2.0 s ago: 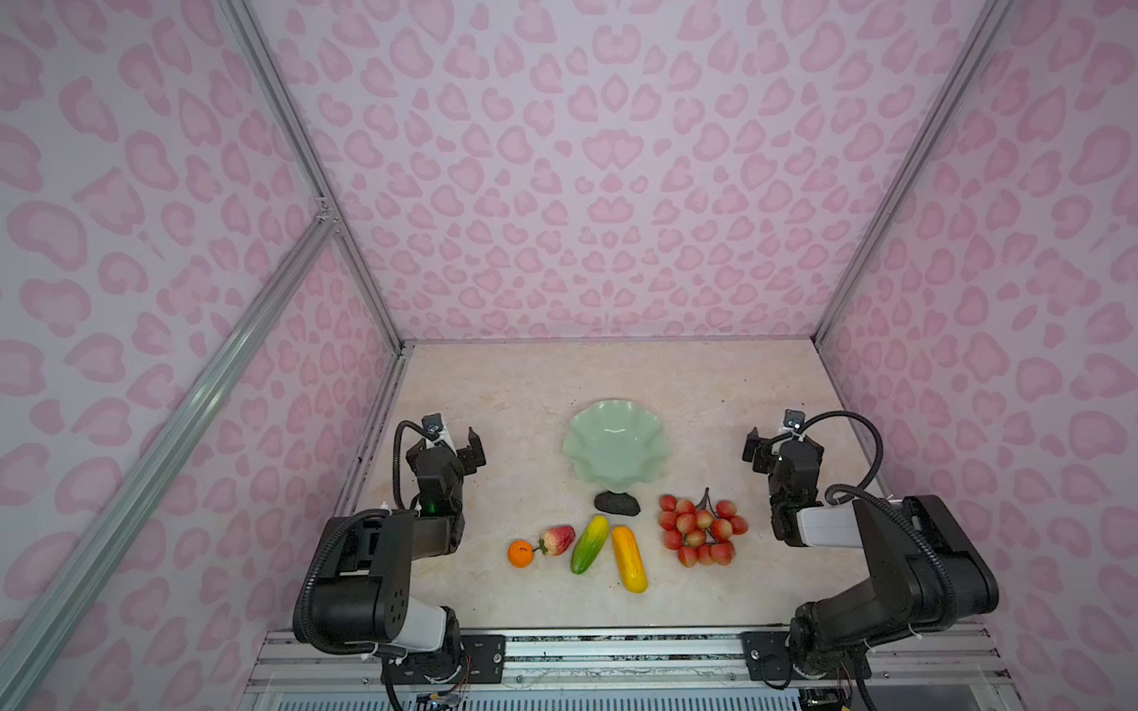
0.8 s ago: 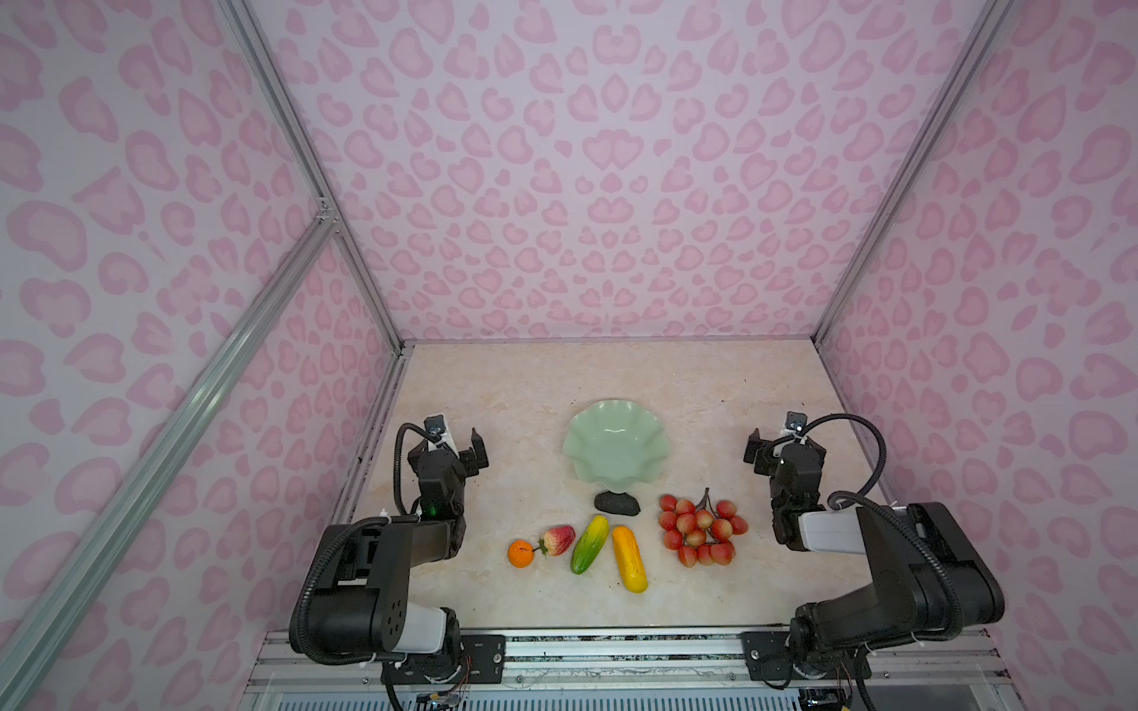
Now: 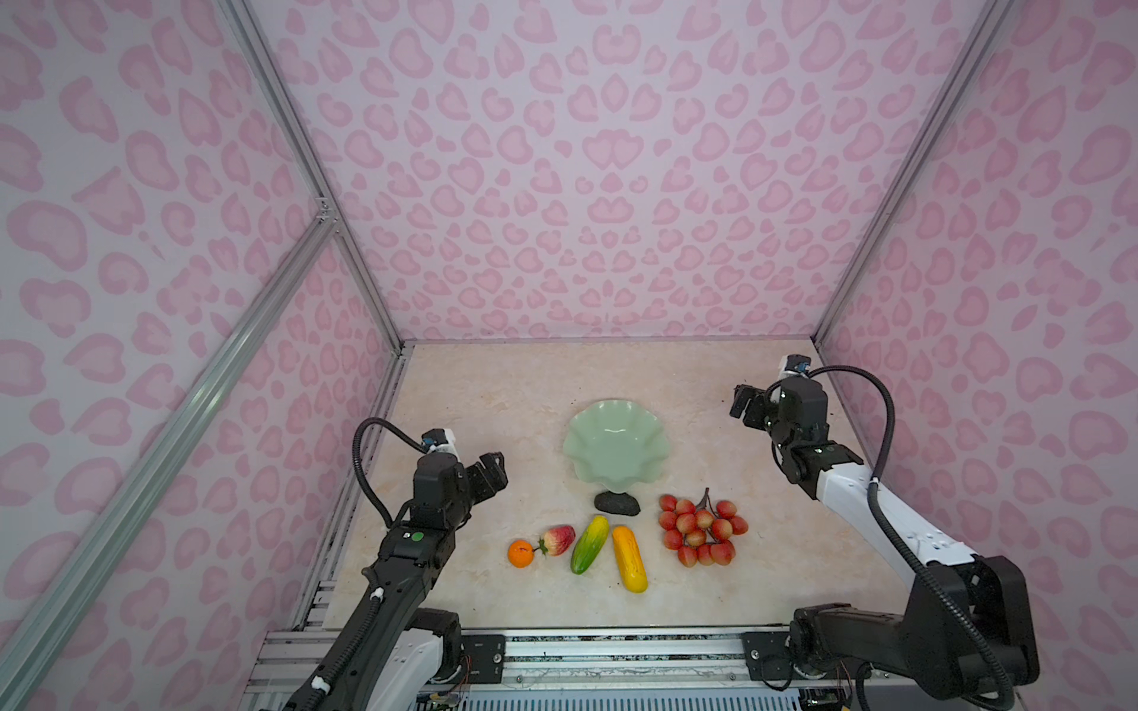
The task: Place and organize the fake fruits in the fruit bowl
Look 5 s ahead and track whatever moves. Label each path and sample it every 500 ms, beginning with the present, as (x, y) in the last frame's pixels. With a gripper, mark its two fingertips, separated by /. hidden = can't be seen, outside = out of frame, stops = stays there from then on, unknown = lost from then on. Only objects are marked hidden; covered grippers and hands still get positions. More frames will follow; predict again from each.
small orange: (519, 553) (519, 553) hidden hidden hidden (606, 464) stops
long yellow-orange fruit: (629, 558) (629, 558) (629, 558) (629, 558) (629, 558) (629, 558) (629, 558) (629, 558) (631, 535) (644, 442) (631, 439)
robot's left gripper: (468, 472)/(502, 456) (492, 547)/(525, 529) (510, 554)/(533, 544) (521, 498)/(540, 494) (567, 435)/(586, 434) (584, 432)/(610, 431) (542, 407)/(576, 404) (459, 492)/(501, 472) (449, 506)/(486, 483) (456, 509)/(495, 488) (496, 532)/(531, 515)
robot's right gripper: (737, 388)/(782, 400) (699, 393)/(742, 399) (700, 399)/(743, 405) (702, 397)/(745, 403) (711, 410)/(755, 416) (711, 426)/(754, 429) (638, 528)/(673, 513) (614, 566)/(644, 551) (623, 548)/(635, 542) (638, 441)/(651, 439) (619, 437)/(644, 432)

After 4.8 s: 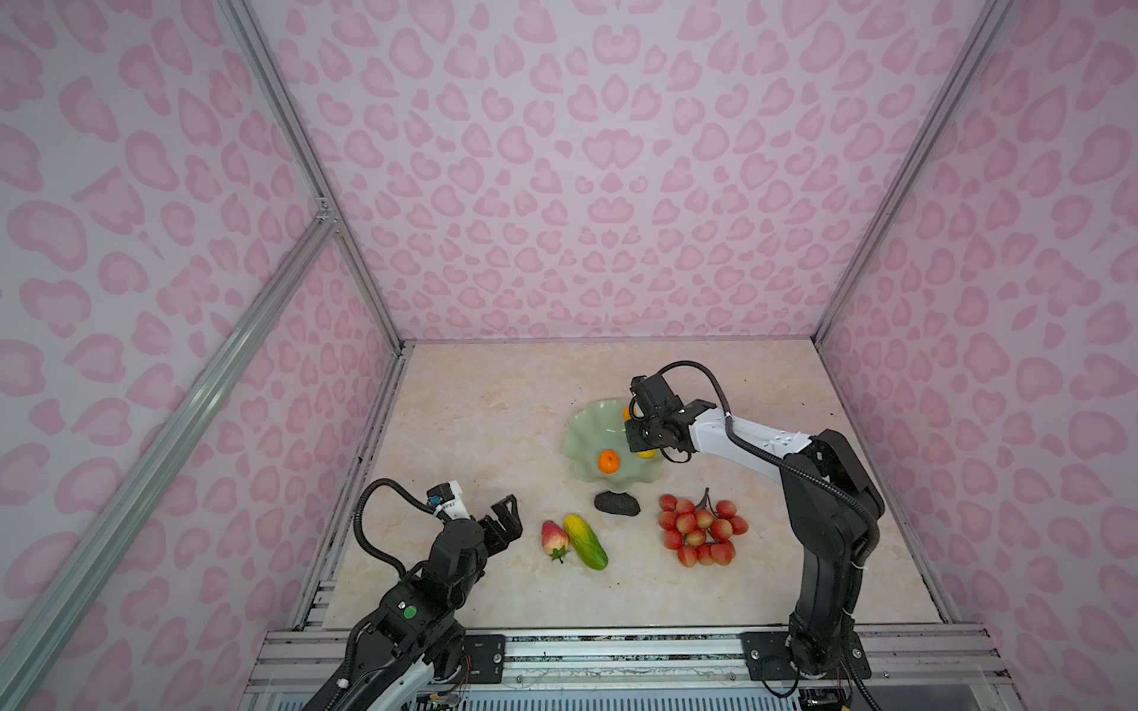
red-yellow strawberry: (555, 540) (555, 540) (557, 535) hidden hidden (599, 443) stops
green-yellow oblong fruit: (585, 542) (585, 542) (585, 540) (585, 540) (585, 540) (585, 541) (581, 539) (610, 471) (638, 438) stops
robot's left gripper: (475, 517)/(514, 498) (515, 539)/(547, 524) (552, 533)/(569, 528) (567, 452)/(587, 451) (580, 426)/(604, 425) (544, 388)/(580, 387) (451, 473)/(495, 456) (454, 507)/(492, 488) (463, 511)/(500, 491) stops
robot's right gripper: (630, 437)/(643, 434) (625, 419)/(659, 413) (649, 431)/(686, 426) (655, 433)/(691, 429) (640, 479)/(673, 471) (589, 542)/(619, 525) (573, 549)/(593, 536) (594, 481)/(607, 475) (640, 436)/(662, 432) (641, 476)/(668, 466) (625, 520)/(652, 504)

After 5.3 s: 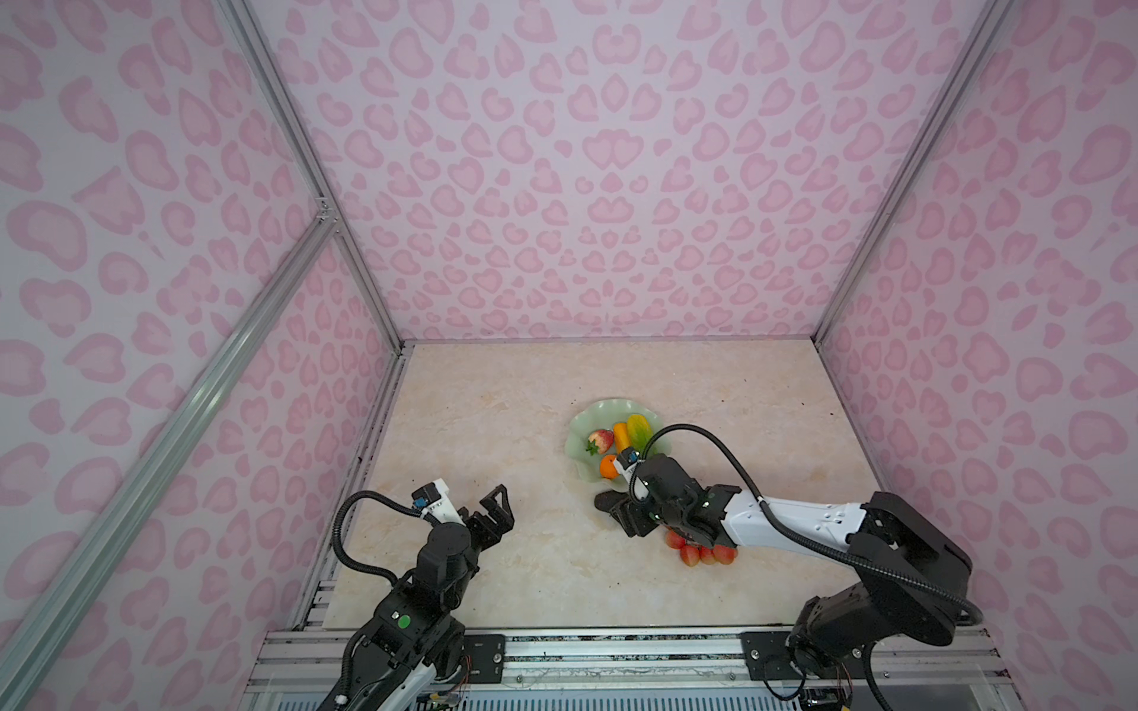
dark avocado: (615, 503) (590, 510) (581, 464) (595, 452) stops
robot's left gripper: (467, 508)/(503, 487) (466, 508)/(503, 487) (465, 508)/(502, 487) (465, 507)/(502, 487) (467, 508)/(504, 488) (470, 508)/(507, 488) (471, 507)/(508, 487) (471, 507)/(508, 487) (476, 502)/(513, 484) (500, 487)/(537, 480) (507, 481)/(545, 480)
robot's right gripper: (611, 514)/(637, 496) (595, 520)/(602, 514) (587, 473)/(593, 468) (597, 458)/(611, 451) (644, 456)/(669, 448) (682, 500)/(707, 496) (679, 505)/(689, 503) (683, 486)/(702, 483) (712, 489)/(727, 489) (706, 503)/(713, 504) (696, 481)/(697, 481)

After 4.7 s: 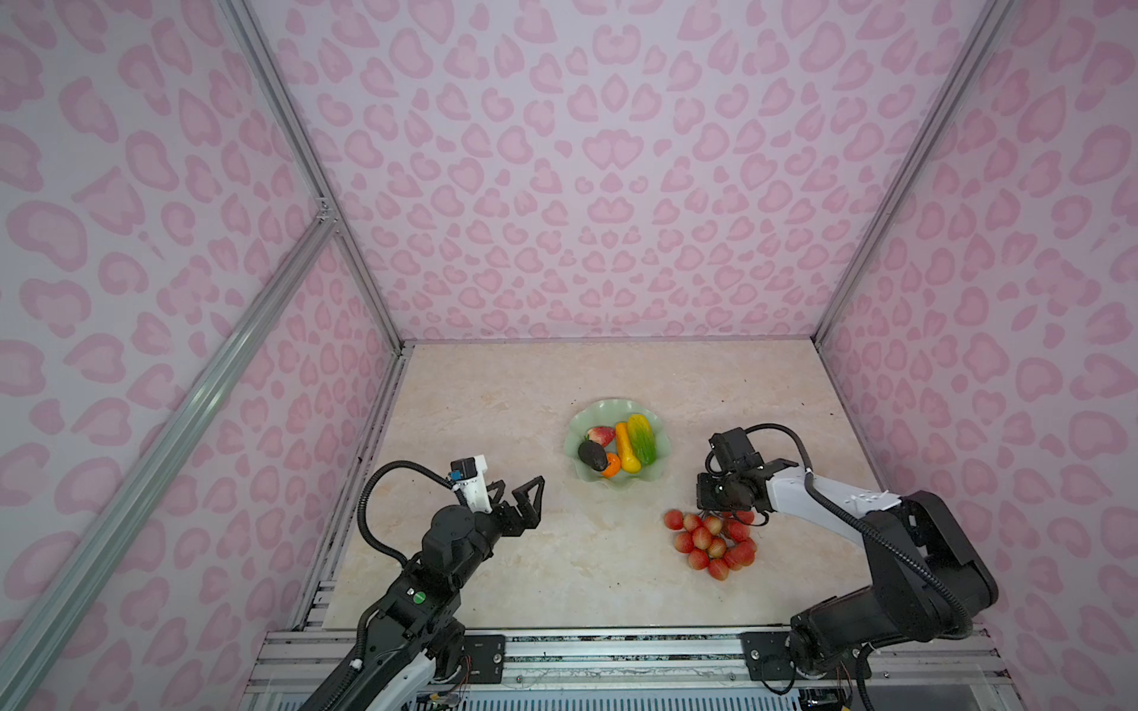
bunch of red lychees: (711, 542) (679, 510) (676, 507) (676, 507) (676, 508) (681, 508) (679, 493) (670, 471) (642, 455) (617, 448) (618, 447)
robot's right gripper: (701, 498)/(703, 498) (691, 462)/(693, 462) (676, 457)/(690, 456) (658, 470)/(673, 467) (658, 481)/(667, 479) (669, 474)/(671, 474) (681, 453)/(682, 453) (685, 432)/(686, 432) (649, 414)/(650, 413) (616, 408)/(617, 407) (599, 401)/(636, 383)

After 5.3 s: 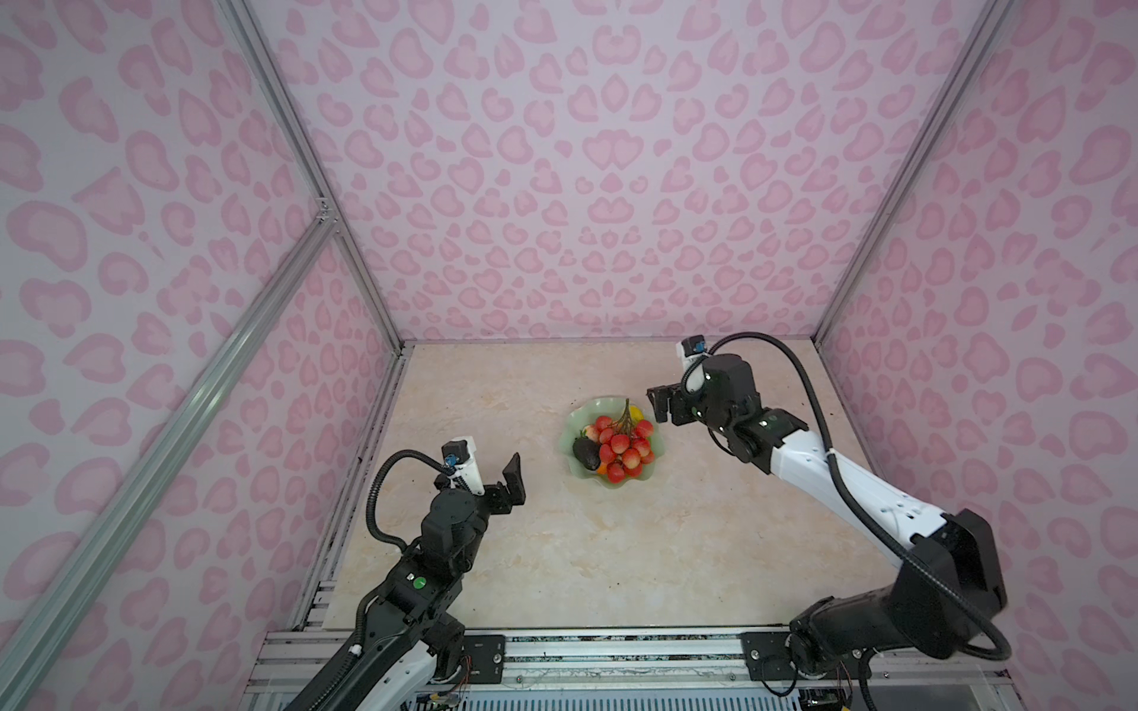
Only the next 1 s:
robot's left gripper: (469, 458)/(517, 455) (412, 474)/(458, 458) (425, 443)/(469, 433)
robot's right gripper: (648, 393)/(690, 383) (750, 443)/(800, 447) (752, 433)/(800, 439)

